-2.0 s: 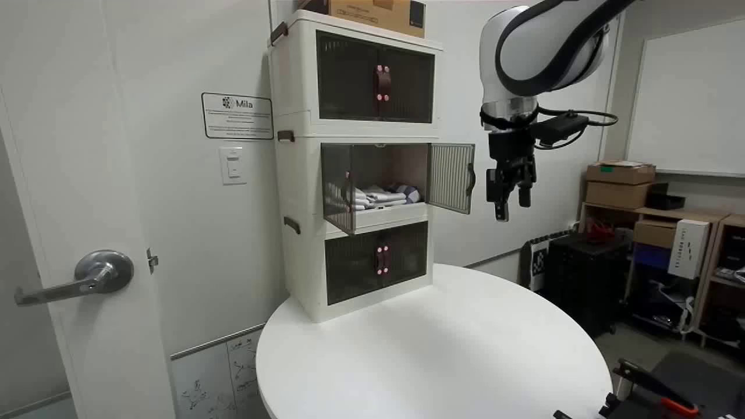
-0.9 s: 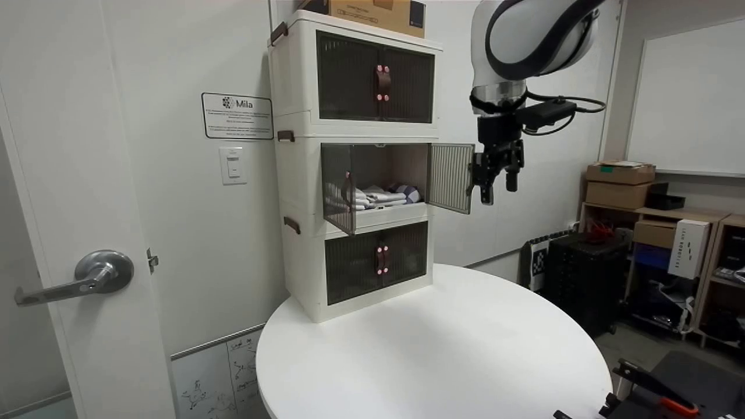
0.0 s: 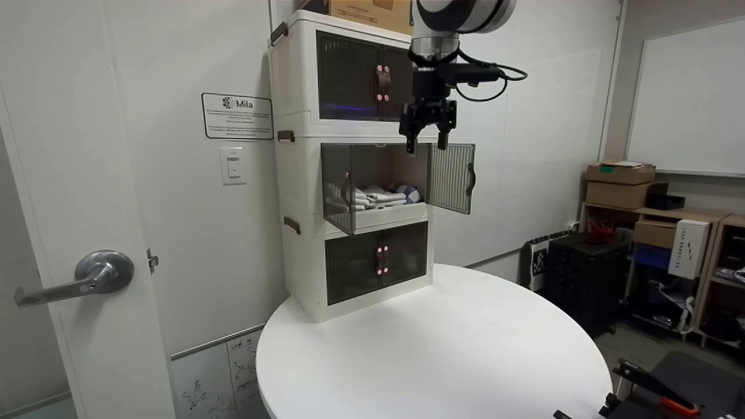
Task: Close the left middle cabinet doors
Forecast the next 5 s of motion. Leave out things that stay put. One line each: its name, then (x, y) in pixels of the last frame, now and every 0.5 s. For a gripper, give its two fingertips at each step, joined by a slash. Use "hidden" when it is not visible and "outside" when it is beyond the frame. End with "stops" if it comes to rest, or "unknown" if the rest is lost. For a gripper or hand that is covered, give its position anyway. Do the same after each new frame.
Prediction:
translucent cabinet door with brown handle: (336, 186) (336, 186) (336, 186) (336, 186) (340, 185) (344, 184) (350, 183) (356, 181) stops
gripper: (441, 149)/(414, 156) (412, 151)/(383, 157) (397, 147)/(367, 153) (384, 149)/(350, 152) (376, 152)/(340, 156) (394, 151)/(360, 161) (405, 133)/(372, 143) (400, 137)/(366, 146) (407, 142)/(377, 152) (402, 152)/(372, 159) (390, 157)/(361, 162)

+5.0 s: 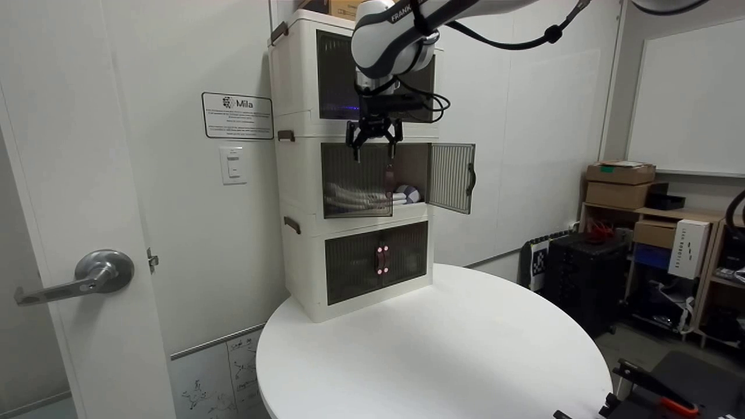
gripper: (390, 157)/(361, 162) (391, 160)/(363, 166) (385, 158)/(357, 164) (378, 161)/(353, 168) (384, 162)/(363, 171) (393, 162)/(371, 169) (400, 173)/(376, 181) (407, 183)/(382, 191) (406, 182)/(381, 190) (402, 177)/(378, 185) (397, 185)/(373, 193)

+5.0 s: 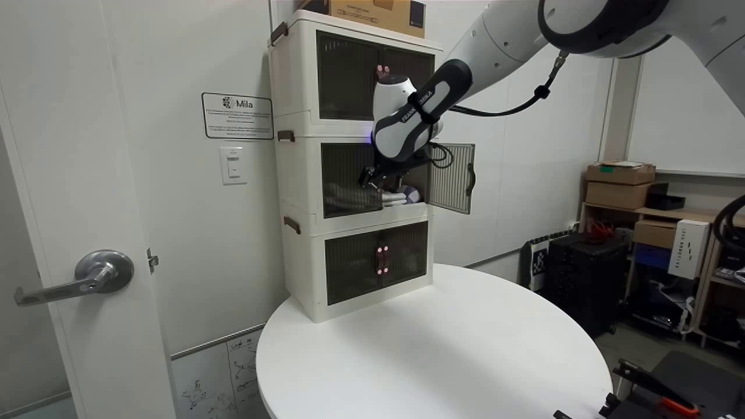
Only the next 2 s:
gripper: (397, 185)/(373, 193) (398, 181)/(375, 190) (425, 184)/(402, 194) (460, 198)/(437, 206) (493, 205)/(467, 215)

